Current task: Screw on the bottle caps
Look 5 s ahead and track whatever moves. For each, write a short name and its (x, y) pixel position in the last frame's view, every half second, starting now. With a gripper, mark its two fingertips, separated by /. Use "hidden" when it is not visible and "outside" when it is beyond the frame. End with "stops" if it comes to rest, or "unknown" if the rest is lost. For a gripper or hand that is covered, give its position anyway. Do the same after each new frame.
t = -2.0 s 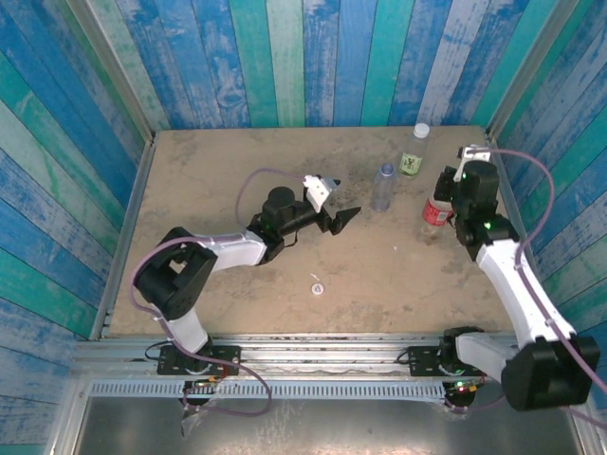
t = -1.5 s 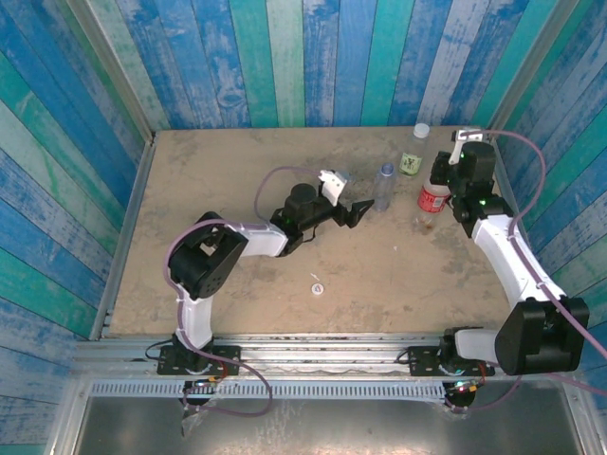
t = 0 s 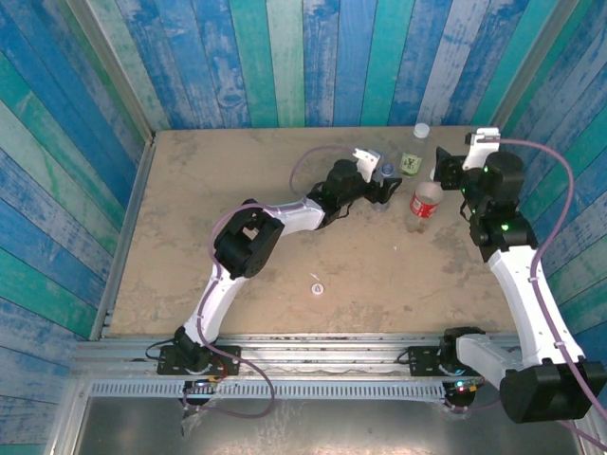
clear bluish bottle: (383, 188) (382, 188) (357, 208) (321, 222) (317, 236) stops
robot's left gripper: (379, 168)/(400, 181) (382, 173)/(395, 183) (361, 195)/(371, 209) (317, 206)/(327, 222) (320, 218)/(327, 237) (319, 214)/(328, 236) (303, 229)/(316, 256) (288, 228)/(306, 253) stops
robot's right gripper: (439, 149)/(472, 148) (437, 152)/(469, 150) (420, 166)/(450, 160) (371, 195)/(397, 181) (361, 204)/(386, 189) (359, 204)/(384, 189) (335, 253)/(354, 230) (315, 289)/(325, 273) (310, 292)/(318, 281) (312, 294)/(319, 285) (316, 289)/(322, 281)

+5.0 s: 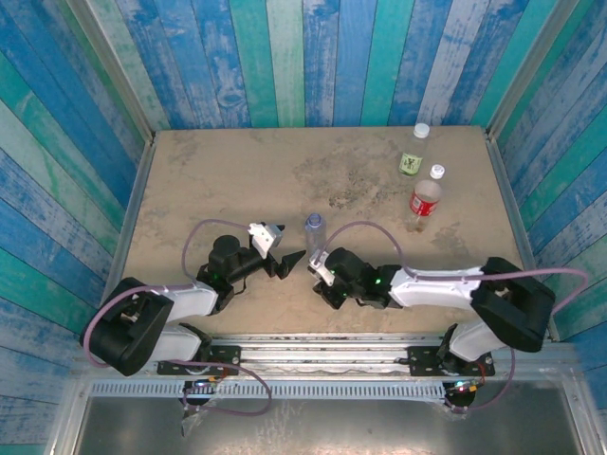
white bottle cap: (318, 288) (322, 257) (326, 225) (324, 215) (318, 218) stops
robot's left gripper: (285, 228)/(304, 251) (294, 220)/(312, 245) (314, 214)/(330, 242) (315, 217)/(329, 240) (320, 224)/(329, 241) stops
robot's right gripper: (316, 289)/(322, 281) (317, 248)/(325, 240) (325, 219)/(334, 212) (322, 215)/(331, 207) (312, 219)/(320, 211) (313, 223)/(321, 215) (315, 225)/(323, 217) (315, 223)/(323, 216) (315, 221)/(323, 216) (314, 226)/(325, 219) (314, 220)/(329, 209)

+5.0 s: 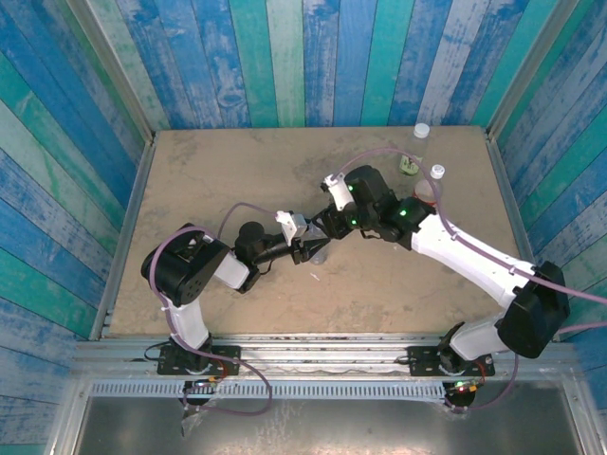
clear bluish bottle: (319, 242) (319, 242) (319, 242) (320, 241) (320, 241) (323, 244) (326, 253) (327, 259) (327, 260) (327, 260) (328, 246)
white bottle cap: (319, 221) (319, 221) (321, 222) (321, 221) (321, 222) (324, 225) (330, 234) (333, 241) (333, 243) (333, 243) (333, 229)
robot's left gripper: (321, 223)/(329, 239) (321, 223)/(329, 239) (321, 223)/(329, 239) (322, 223)/(329, 239) (322, 223)/(330, 238) (324, 223)/(331, 239) (335, 236)/(336, 255) (337, 245)/(336, 264) (339, 246)/(337, 266) (339, 246)/(337, 266) (337, 230)/(341, 248)
robot's right gripper: (314, 220)/(329, 210) (318, 219)/(326, 214) (321, 219)/(325, 216) (325, 230)/(332, 227) (319, 216)/(325, 213) (326, 232)/(331, 229) (328, 239)/(336, 218) (329, 251)/(330, 233) (329, 249)/(329, 236) (329, 249)/(329, 237) (329, 233)/(332, 223)

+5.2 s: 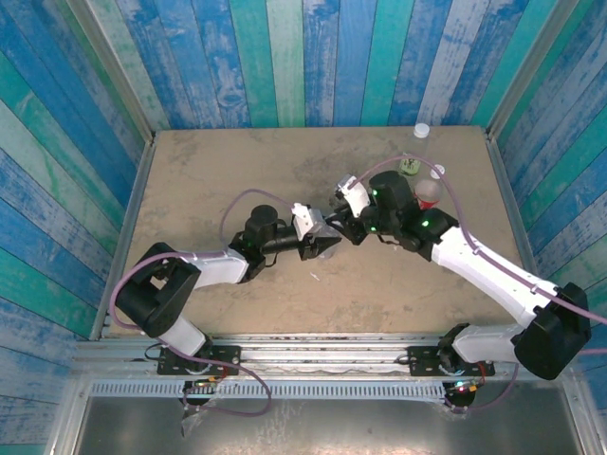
clear bluish bottle: (328, 237) (324, 230) (324, 250) (324, 259) (328, 243) (330, 232) (330, 231) (330, 222) (331, 212) (329, 207) (329, 206)
white bottle cap: (333, 220) (332, 214) (334, 234) (335, 243) (334, 227) (334, 216) (335, 213) (333, 204) (330, 194) (330, 187) (329, 188)
robot's left gripper: (333, 221)/(340, 237) (328, 216)/(336, 233) (337, 242)/(337, 262) (338, 248)/(335, 266) (333, 223)/(339, 240) (328, 217)/(337, 232) (331, 215)/(340, 231) (319, 214)/(337, 241) (288, 223)/(310, 245) (286, 218)/(309, 240) (280, 212)/(304, 232)
robot's right gripper: (329, 222)/(335, 214) (328, 219)/(345, 212) (329, 242)/(339, 221) (329, 252)/(332, 239) (326, 226)/(333, 218) (327, 214)/(337, 210) (328, 217)/(344, 207) (329, 215)/(339, 209) (325, 196)/(335, 192) (320, 196)/(344, 186) (334, 183)/(364, 171)

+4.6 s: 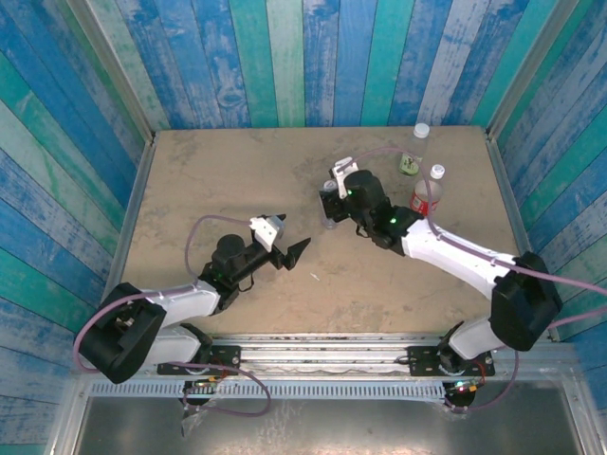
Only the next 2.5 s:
robot's left gripper: (286, 217)/(309, 239) (274, 208)/(300, 228) (228, 197)/(259, 205) (204, 199)/(237, 202) (195, 199)/(227, 200) (192, 205)/(223, 203)
robot's right gripper: (322, 193)/(346, 182) (346, 180)/(378, 168) (439, 177)/(481, 179) (414, 222)/(451, 217) (407, 219)/(442, 212) (408, 214)/(442, 207)

